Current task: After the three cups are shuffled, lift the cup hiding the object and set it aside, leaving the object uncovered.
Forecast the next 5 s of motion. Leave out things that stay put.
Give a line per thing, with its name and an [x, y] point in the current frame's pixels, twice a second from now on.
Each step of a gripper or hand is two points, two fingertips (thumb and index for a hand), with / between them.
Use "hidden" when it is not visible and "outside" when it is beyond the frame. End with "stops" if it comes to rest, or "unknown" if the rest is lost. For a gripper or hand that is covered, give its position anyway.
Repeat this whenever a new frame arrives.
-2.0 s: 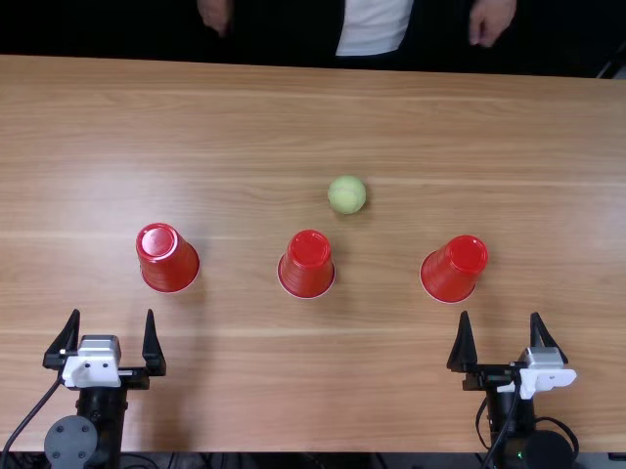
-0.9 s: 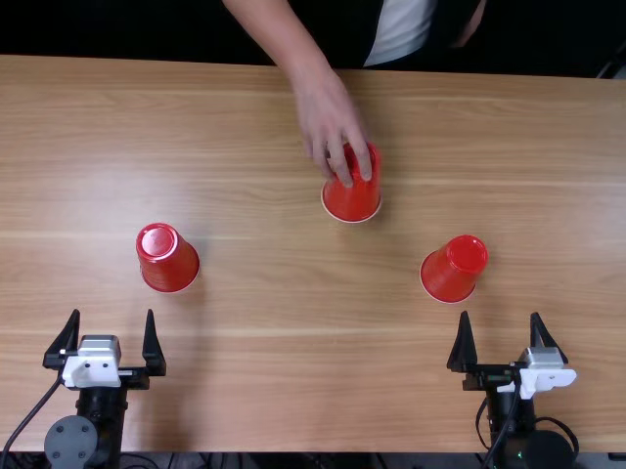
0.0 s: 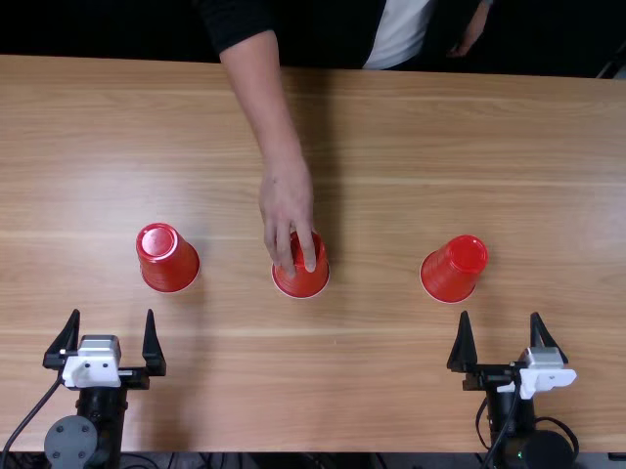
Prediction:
red plastic cup: [167, 257] [167, 257] [172, 273] [245, 306] [296, 286] [301, 266] [301, 266] [321, 272] [381, 290] [434, 278] [449, 260]
red plastic cup: [300, 265] [300, 265] [295, 260] [224, 238] [168, 252] [167, 259] stops
red plastic cup: [454, 269] [454, 269] [454, 269] [454, 269] [454, 269] [454, 269] [454, 269] [433, 262] [370, 241] [322, 251] [312, 263]
hand on the left: [313, 234]/[311, 270] [227, 191]/[204, 223] [185, 201]/[176, 245] [241, 232]/[250, 280] [286, 225]/[302, 259] [294, 204]/[310, 237] [305, 190]/[314, 229] [333, 190]/[339, 234] [394, 222]/[405, 264] [449, 219]/[464, 255] [422, 124]/[432, 147]
hand on the right: [457, 46]/[449, 56] [417, 97]/[412, 126] [314, 188]/[304, 222] [234, 181]/[221, 204] [180, 185]/[150, 222] [204, 185]/[174, 219] [344, 192]/[340, 227] [419, 194]/[427, 227] [365, 182]/[360, 212] [321, 192]/[308, 227] [367, 110]/[361, 141]

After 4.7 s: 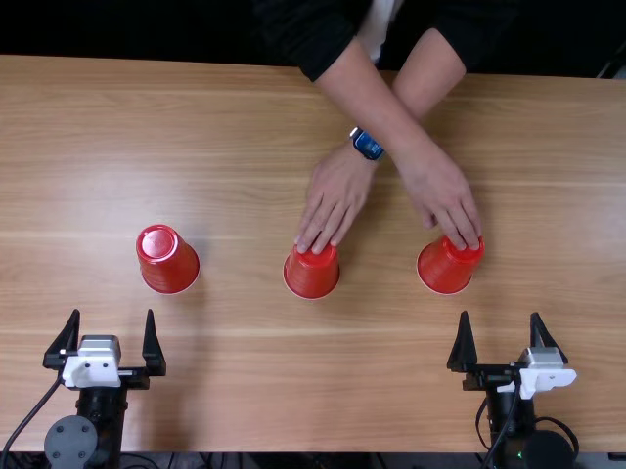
hand on the left: [466, 205]/[480, 237] [393, 87]/[400, 105] [225, 10]/[219, 18] [229, 30]/[223, 40] [228, 31]/[222, 42] [229, 35]/[223, 46] [231, 39]/[225, 49] [231, 35]/[225, 46] [230, 32]/[225, 43] stops
hand on the right: [309, 203]/[296, 243] [395, 69]/[392, 96] [462, 27]/[459, 37] [441, 63]/[443, 70] [442, 60]/[442, 67] [442, 65]/[444, 72] [443, 65]/[446, 72] [441, 64]/[439, 70] stops
robot's left gripper: [81, 310]/[150, 310] [81, 310]/[150, 310] [81, 310]/[150, 310] [81, 310]/[150, 310] [83, 301]/[156, 309] [54, 279]/[135, 281] [46, 275]/[128, 276] [53, 272]/[132, 270] [79, 237]/[152, 235] [120, 232]/[185, 234] [127, 244]/[189, 241]
robot's right gripper: [465, 311]/[533, 311] [465, 311]/[533, 311] [465, 311]/[533, 311] [466, 311]/[533, 310] [490, 304]/[567, 303] [496, 271]/[575, 270] [488, 259]/[563, 258] [479, 269]/[550, 269] [476, 267]/[547, 266] [471, 266]/[541, 264] [471, 266]/[541, 264]

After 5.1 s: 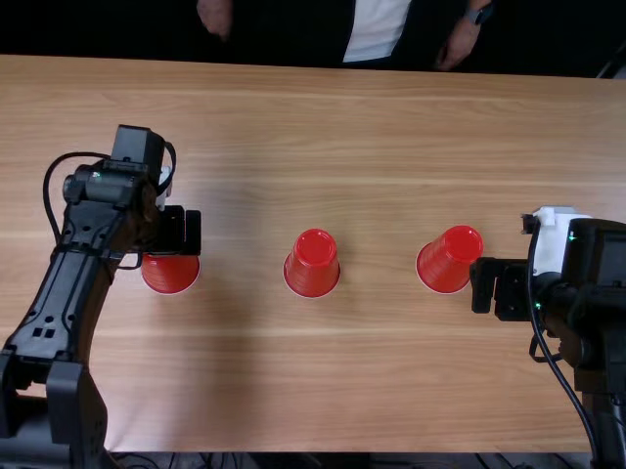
red plastic cup: [167, 259] [167, 259] [166, 260] [159, 234] [101, 237] [64, 261] [57, 293] [59, 297] [65, 297] stops
tennis ball: hidden hidden hidden [194, 221] [199, 201] [202, 178] [202, 159] [199, 148] stops
robot's left gripper: [128, 246]/[190, 243] [132, 252]/[188, 249] [141, 252]/[179, 250] [132, 222]/[173, 220] [63, 230]/[107, 219] [25, 286]/[67, 270] [28, 294]/[67, 277] [24, 299]/[73, 277] [14, 305]/[75, 278] outside/[62, 268] [16, 348]/[94, 322]
robot's right gripper: [471, 266]/[541, 265] [471, 266]/[541, 265] [471, 266]/[541, 265] [471, 266]/[541, 265] [471, 266]/[541, 264] [471, 265]/[541, 263] [471, 266]/[541, 264] [471, 267]/[541, 266] [471, 268]/[541, 266] [473, 271]/[544, 268] [475, 312]/[548, 306]

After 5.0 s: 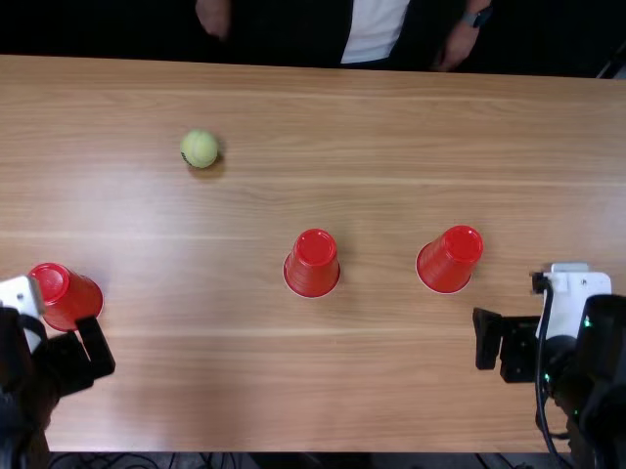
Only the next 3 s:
robot's left gripper: [16, 348]/[94, 322] [59, 395]/[129, 377] [70, 372]/[138, 361] [84, 338]/[150, 335] [96, 310]/[159, 314] stops
robot's right gripper: [475, 312]/[548, 306] [474, 352]/[549, 346] [470, 366]/[544, 362] [486, 332]/[564, 331] [476, 311]/[549, 310] [462, 313]/[530, 312] [462, 313]/[530, 312]

